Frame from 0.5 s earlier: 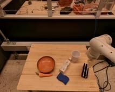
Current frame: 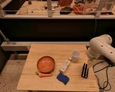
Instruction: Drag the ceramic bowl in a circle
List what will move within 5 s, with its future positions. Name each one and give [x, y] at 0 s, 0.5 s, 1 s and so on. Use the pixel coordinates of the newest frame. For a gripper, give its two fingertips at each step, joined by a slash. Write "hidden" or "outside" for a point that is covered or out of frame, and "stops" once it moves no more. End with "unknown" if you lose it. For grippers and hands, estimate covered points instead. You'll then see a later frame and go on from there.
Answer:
robot's right gripper: [89, 66]/[85, 53] [89, 66]/[85, 53] [89, 66]/[85, 53] [84, 65]/[80, 53] [81, 65]/[75, 52] [78, 64]/[71, 52] [76, 63]/[68, 52] [73, 62]/[64, 52] [71, 62]/[61, 52] [69, 61]/[59, 53] [68, 61]/[57, 53]

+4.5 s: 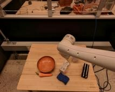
robot's right gripper: [69, 61]/[59, 53] [68, 61]/[57, 53] [66, 61]/[55, 54] [65, 61]/[53, 56] [64, 61]/[52, 57] [63, 61]/[52, 58] [62, 61]/[51, 58] [61, 61]/[50, 59] [59, 61]/[48, 60] [58, 60]/[47, 60] [53, 60]/[49, 60]

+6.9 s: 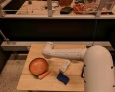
orange ceramic bowl: [38, 66] [38, 66] [38, 66] [38, 66] [38, 66] [40, 65] [40, 60] [46, 57] [47, 63] [46, 66] [45, 61]
toy carrot: [43, 75] [43, 75] [43, 75] [43, 75] [43, 75] [43, 75] [43, 75] [43, 75] [42, 76] [41, 77] [40, 78]
robot's right gripper: [47, 58]/[47, 58] [47, 58]/[45, 58] [52, 58]/[44, 58] [53, 58]/[42, 60] [53, 60]/[42, 61] [50, 60]/[43, 62] [47, 56]/[46, 56] [53, 56]/[53, 56] [58, 63]/[57, 63] [52, 67]/[51, 67] [47, 61]/[46, 61]

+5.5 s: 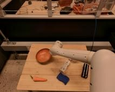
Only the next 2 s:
orange ceramic bowl: [44, 56] [49, 58] [51, 67] [45, 71] [39, 65]
robot's right gripper: [51, 54]/[50, 54] [57, 57]/[56, 57] [59, 66]/[58, 66] [54, 69]/[53, 69] [48, 62]/[47, 62]

